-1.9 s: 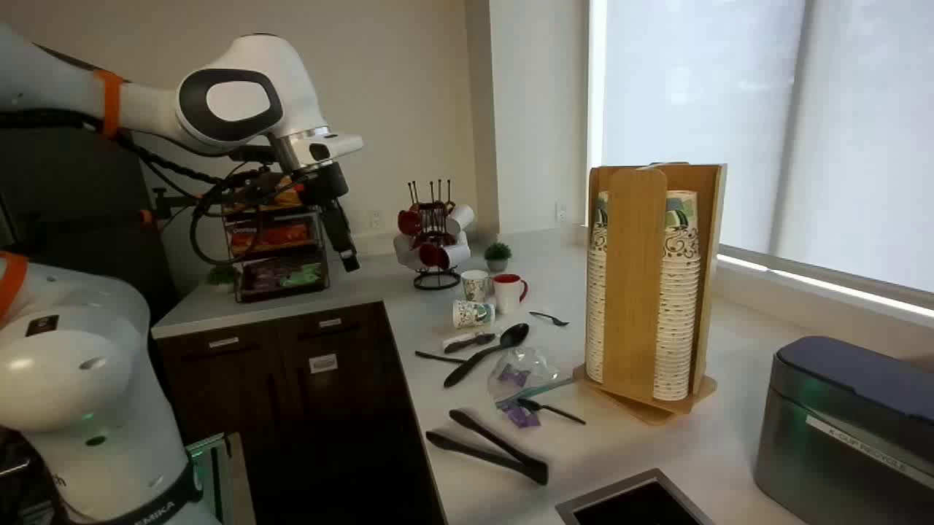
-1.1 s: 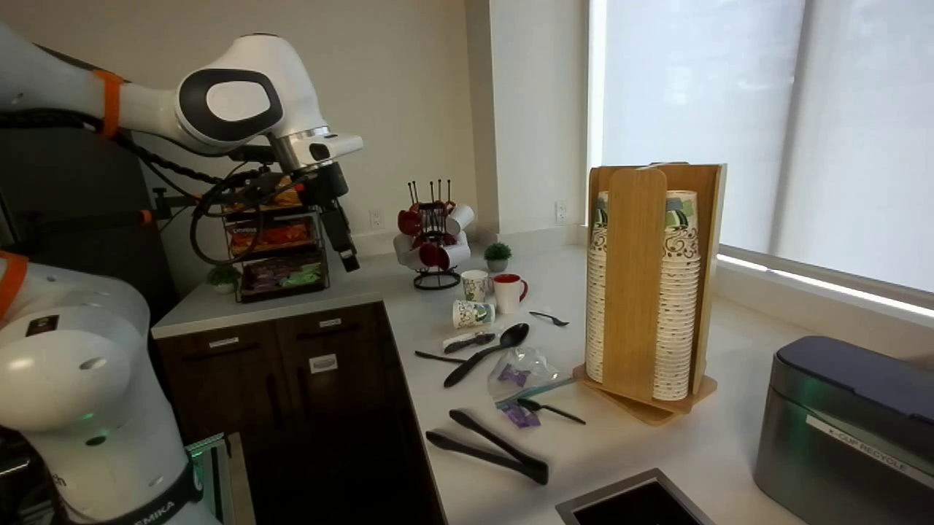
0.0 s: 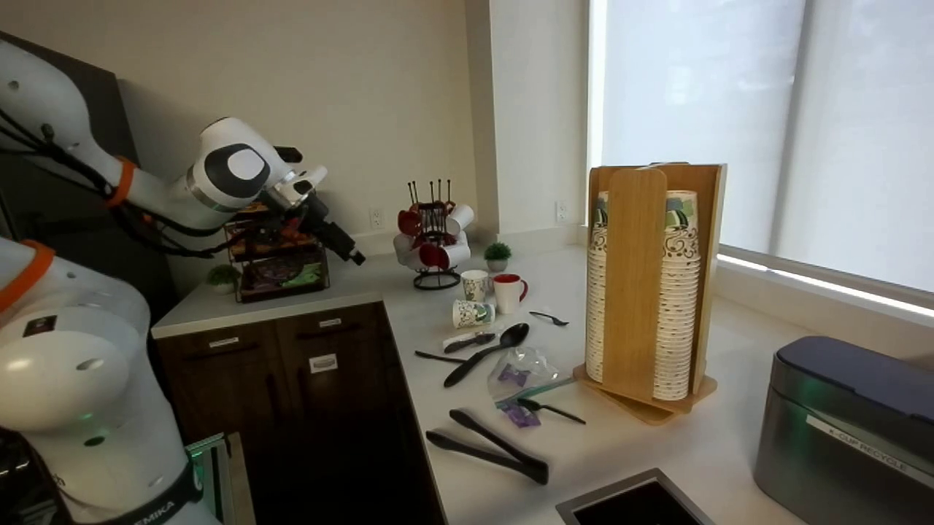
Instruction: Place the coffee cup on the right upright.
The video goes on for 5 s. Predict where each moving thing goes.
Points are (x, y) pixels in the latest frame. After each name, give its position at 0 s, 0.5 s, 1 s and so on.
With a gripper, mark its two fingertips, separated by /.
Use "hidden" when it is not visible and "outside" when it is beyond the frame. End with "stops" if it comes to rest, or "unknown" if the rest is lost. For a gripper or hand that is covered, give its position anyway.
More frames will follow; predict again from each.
gripper: (364, 262)/(351, 260) (384, 268)/(364, 278) (395, 268)/(376, 283) (394, 268)/(376, 283) (399, 276)/(380, 292) (405, 291)/(388, 308) (424, 291)/(410, 310) (440, 288)/(427, 309) stops

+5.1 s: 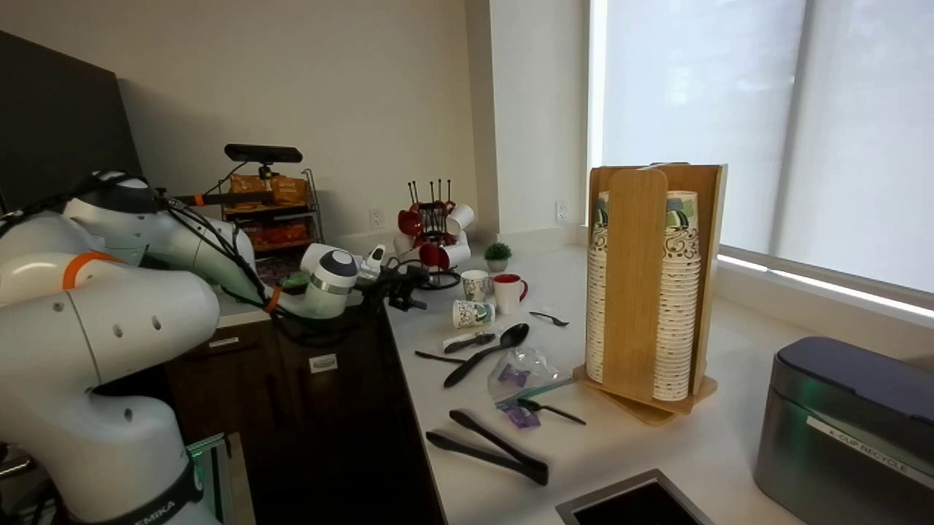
gripper: (439, 289)/(426, 308) (442, 290)/(429, 310) (451, 293)/(440, 313) (463, 292)/(453, 310) (469, 299)/(465, 307) (469, 308)/(469, 309) (467, 301)/(467, 302) (462, 297)/(461, 297) stops

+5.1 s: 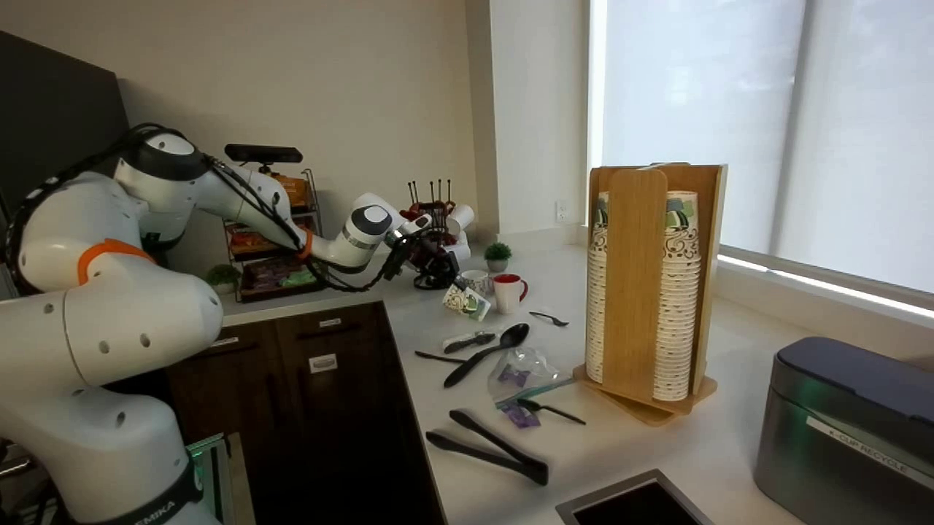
patterned paper coffee cup: (467, 300) (461, 297) (456, 296) (450, 296) (442, 299) (433, 304) (432, 308) (440, 307) (444, 314) stops
gripper: (465, 291)/(464, 292) (462, 286)/(461, 287) (459, 284)/(458, 285) (455, 284)/(454, 285) (449, 290)/(448, 290) (441, 299)/(440, 299) (444, 304)/(443, 304) (451, 304)/(450, 304) (457, 308)/(452, 307) (467, 300)/(447, 294) (474, 274)/(447, 271)

